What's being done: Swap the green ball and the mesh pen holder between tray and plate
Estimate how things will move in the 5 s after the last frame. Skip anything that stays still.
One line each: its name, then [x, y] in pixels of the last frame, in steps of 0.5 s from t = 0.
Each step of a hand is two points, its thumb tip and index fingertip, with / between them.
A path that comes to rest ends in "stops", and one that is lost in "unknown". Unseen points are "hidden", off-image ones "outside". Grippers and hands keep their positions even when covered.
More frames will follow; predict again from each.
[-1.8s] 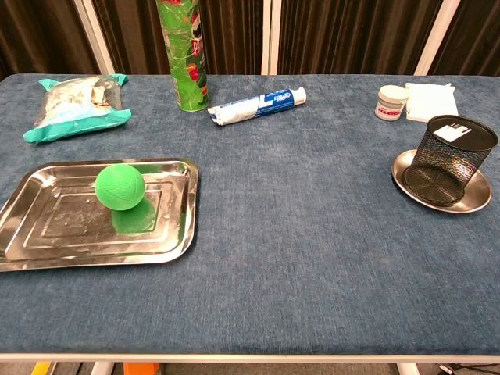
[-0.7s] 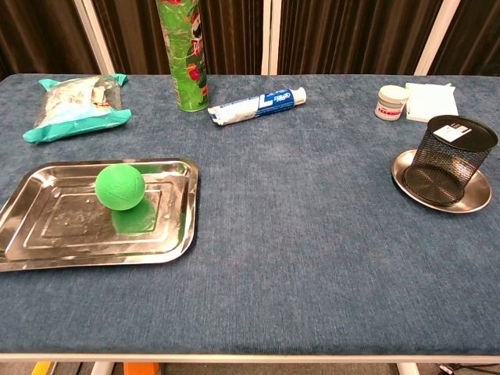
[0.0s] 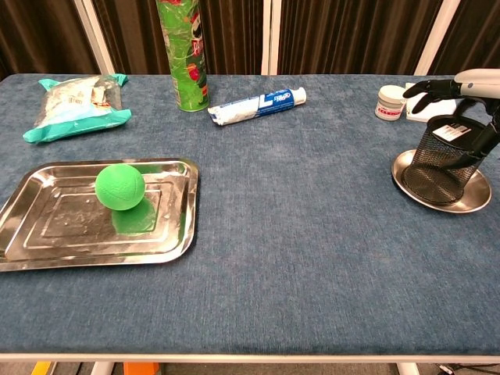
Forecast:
black mesh pen holder: [448, 160] [451, 152] [425, 123] [347, 108] [284, 122] [269, 138] [270, 142] stops
left robot hand: outside outside outside outside outside outside outside [28, 207]/[80, 119] [71, 210]/[123, 133] [108, 208]/[149, 161] [119, 210]/[148, 180]
right robot hand: [442, 167]/[405, 95] [446, 158]/[415, 108] [421, 127]/[392, 87] [340, 111]/[315, 76] [272, 128]/[249, 95] [259, 144]/[226, 90] [299, 110]/[261, 39] outside outside outside outside

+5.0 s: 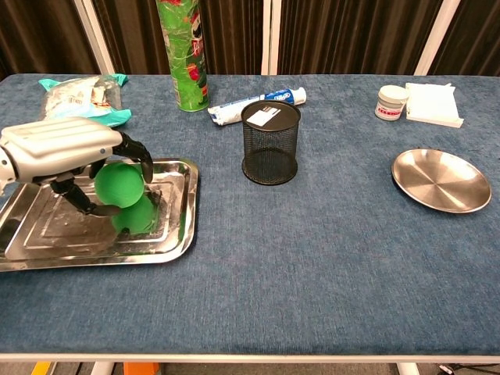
green ball: [120, 185] [119, 182] [171, 191] [251, 200] [279, 198] [278, 208] [281, 206] stops
left robot hand: [119, 210]/[148, 180] [125, 205]/[148, 178] [178, 217]/[201, 190] [256, 229]/[282, 203] [284, 227]/[309, 204] [282, 234]/[311, 210] [285, 234]/[319, 206] [273, 182]/[310, 143] [273, 158]/[317, 100] [276, 144]/[324, 77] [272, 141]/[319, 82]

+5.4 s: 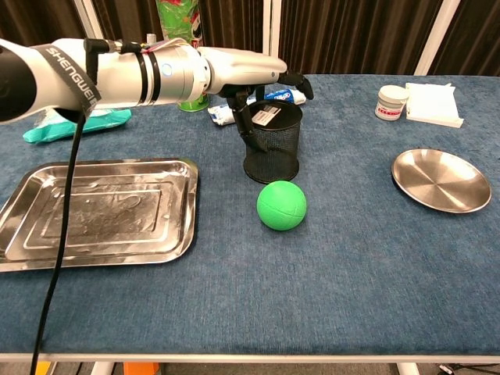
black mesh pen holder: [273, 141] [271, 140] [191, 106] [112, 135] [92, 166] [95, 183] stops
left robot hand: [265, 150]/[311, 98] [262, 150]/[299, 109] [178, 118]/[214, 74] [99, 151]/[136, 94] [76, 180]/[116, 117] [70, 191]/[114, 128] [6, 145]/[48, 63] outside outside outside outside
right robot hand: outside outside outside outside outside outside outside [395, 155]/[316, 56] [303, 215]/[230, 135] [299, 237]/[239, 171] [298, 241]/[254, 196]

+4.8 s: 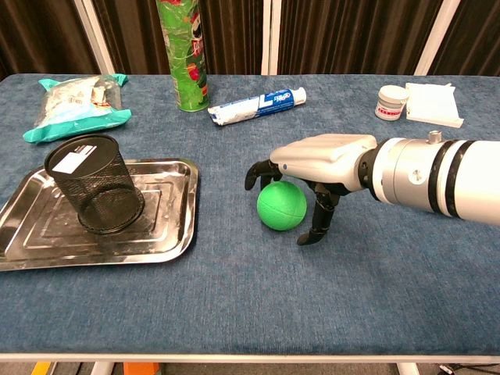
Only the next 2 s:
green ball: [282, 205] [290, 209] [320, 166] [445, 162] [455, 169]
right robot hand: [299, 242]/[248, 187] [295, 238]/[263, 208] [324, 196]/[294, 161] [441, 191]/[416, 155] [450, 192]/[425, 155]

